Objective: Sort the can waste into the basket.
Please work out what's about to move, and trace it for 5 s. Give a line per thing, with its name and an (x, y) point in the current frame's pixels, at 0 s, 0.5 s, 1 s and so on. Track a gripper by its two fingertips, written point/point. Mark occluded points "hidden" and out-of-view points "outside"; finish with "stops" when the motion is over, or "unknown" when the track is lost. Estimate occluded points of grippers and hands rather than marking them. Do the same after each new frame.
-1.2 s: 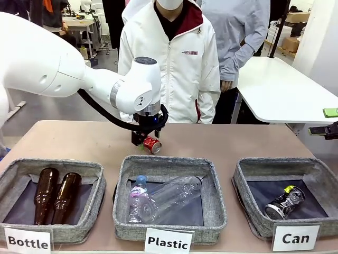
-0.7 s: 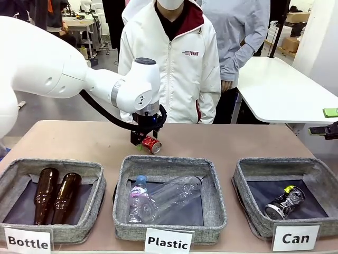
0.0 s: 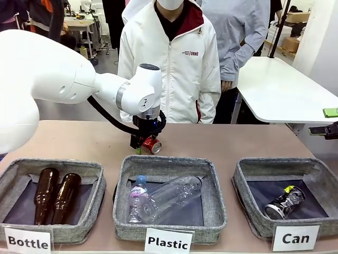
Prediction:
crushed red soda can: (149, 143) (149, 143) (149, 143) (145, 141) (130, 134) (71, 115) (24, 122) (44, 119) (127, 125) (206, 136) (275, 160)
robot's left gripper: (154, 144)/(139, 153) (148, 148)/(145, 151) (148, 150)/(145, 152) (146, 150)/(146, 150) (128, 146)/(128, 146) (74, 128)/(74, 128) (30, 137)/(30, 137) (52, 132)/(51, 132) (123, 134)/(123, 134) (204, 145)/(204, 145) (271, 170)/(271, 170)
robot's right gripper: (310, 131)/(324, 113) (310, 131)/(324, 113) (310, 131)/(324, 113) (310, 131)/(324, 113) (310, 131)/(324, 113) (310, 131)/(324, 113) (310, 132)/(324, 113) (310, 132)/(324, 113) (310, 132)/(324, 113) (322, 131)/(337, 114) outside

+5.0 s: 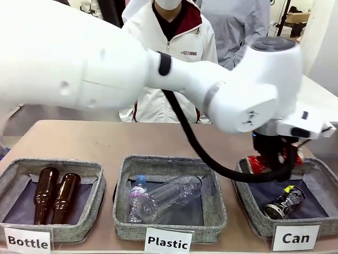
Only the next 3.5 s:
crushed red soda can: (275, 160) (279, 170) (271, 183) (270, 188) stops
robot's left gripper: (271, 170)/(271, 170) (282, 176)/(277, 168) (286, 175)/(273, 160) (285, 172)/(266, 151) (227, 134)/(208, 118) (155, 116)/(135, 118) (54, 98)/(61, 126) (28, 121)/(40, 150)
robot's right gripper: outside outside outside outside outside (286, 134)/(284, 120) (266, 137)/(268, 109) (290, 124)/(298, 95)

